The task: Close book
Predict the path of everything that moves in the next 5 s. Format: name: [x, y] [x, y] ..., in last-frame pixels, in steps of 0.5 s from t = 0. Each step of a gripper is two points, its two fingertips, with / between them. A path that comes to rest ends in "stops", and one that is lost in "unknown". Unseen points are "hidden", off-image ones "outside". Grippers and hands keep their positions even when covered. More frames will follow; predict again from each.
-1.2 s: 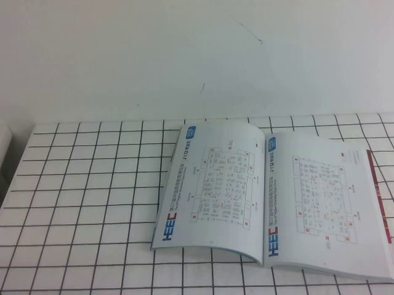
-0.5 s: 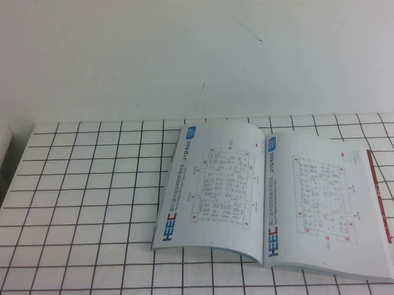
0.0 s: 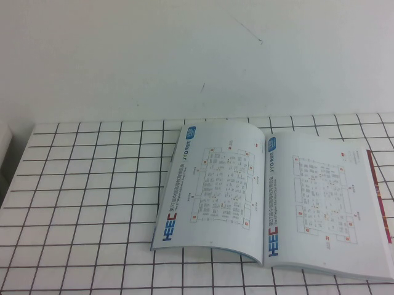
white catalogue book: [270, 200] [270, 200] [270, 200] [270, 200] [270, 200] [270, 200] [270, 200] [270, 200] [270, 200] [279, 198] [303, 192]
left gripper: outside outside outside outside outside outside [48, 225]/[50, 235] [116, 179]/[116, 189] [161, 178]/[160, 186] [191, 190]/[190, 199] [243, 185]/[241, 195]
right gripper: outside outside outside outside outside outside outside [358, 196]/[362, 206] [349, 224]/[354, 235] [347, 223]/[352, 234] [344, 224]/[347, 233]

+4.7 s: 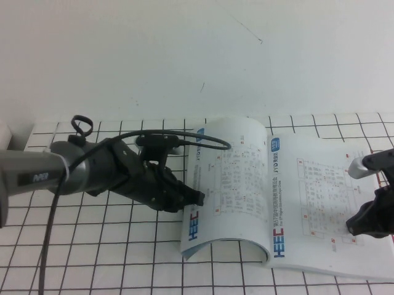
white catalogue book: [283, 198] [309, 195] [323, 204] [328, 207] stops
left gripper: [204, 194]/[203, 203] [241, 173]/[238, 185] [236, 144]/[231, 158] [133, 126]/[129, 140] [39, 199]/[39, 210] outside outside outside outside outside outside

